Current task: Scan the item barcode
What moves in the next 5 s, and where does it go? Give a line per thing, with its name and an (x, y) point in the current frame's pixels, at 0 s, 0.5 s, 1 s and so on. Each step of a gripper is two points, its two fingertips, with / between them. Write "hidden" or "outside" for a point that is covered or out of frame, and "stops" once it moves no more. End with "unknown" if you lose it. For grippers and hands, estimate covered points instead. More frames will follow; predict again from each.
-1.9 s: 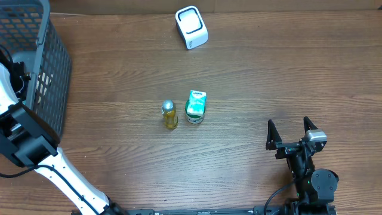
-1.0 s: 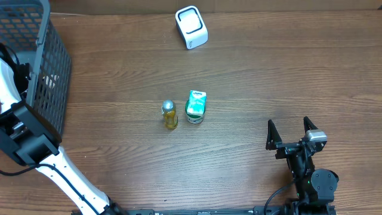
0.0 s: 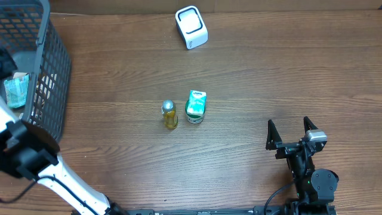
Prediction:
brown and white snack pouch: (33, 96) (33, 96) (33, 96) (22, 80) (10, 65) (19, 52) (95, 63) (153, 90) (144, 107) (135, 105) (135, 105)
light blue wrapped packet: (17, 91) (17, 91) (17, 91) hidden hidden hidden (36, 6) hidden hidden hidden (129, 87)
robot's left gripper: (6, 72)/(8, 71) outside/(23, 73) (11, 110)/(36, 94) (24, 102)/(26, 101) outside outside (100, 56)/(103, 54) (140, 82)/(142, 81) (133, 100)/(135, 99) (114, 99)/(139, 91) (44, 50)/(79, 34)

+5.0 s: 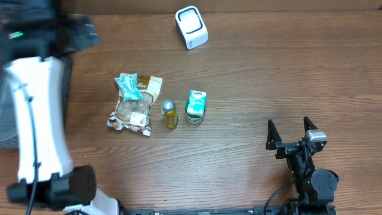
robot's left gripper: (44, 50)/(79, 34) outside/(32, 44) stops

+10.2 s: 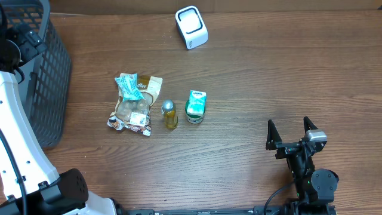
robot's right gripper: (271, 121)/(302, 117) (271, 121)/(302, 117) (271, 121)/(302, 117) (271, 121)/(302, 117) (271, 121)/(301, 117) (271, 121)/(301, 117) (271, 121)/(302, 117) (271, 121)/(300, 118) (290, 111)/(322, 113) (284, 67)/(316, 79) (234, 77)/(251, 84)

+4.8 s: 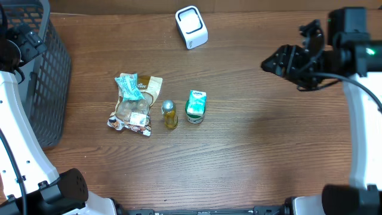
teal Kleenex tissue pack: (196, 103) (196, 103) (196, 103) (196, 103) (198, 104) (202, 104) (220, 102) (229, 107) (230, 110) stops
robot's right gripper: (261, 66)/(278, 75) (207, 88)/(226, 93) (197, 100)/(214, 104) (198, 101)/(211, 104) (195, 106)/(203, 107) (207, 105)/(208, 105) (229, 100)/(229, 100) (227, 110)/(235, 111) (212, 84)/(232, 89) (191, 90)/(218, 96) (183, 100)/(210, 105)

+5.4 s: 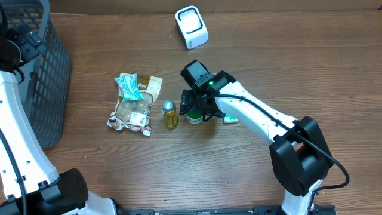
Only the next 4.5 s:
green-lidded jar: (195, 111) (195, 112) (194, 112) (193, 112) (193, 112) (195, 111) (198, 109) (203, 107) (208, 104) (207, 105)
robot's right gripper: (187, 107)/(212, 112) (186, 107)/(214, 113) (183, 105)/(205, 110) (186, 107)/(203, 110) (186, 108)/(203, 110) (187, 108)/(203, 108) (189, 109)/(204, 102) (195, 105)/(210, 98) (194, 107)/(219, 97) (194, 101)/(221, 97)

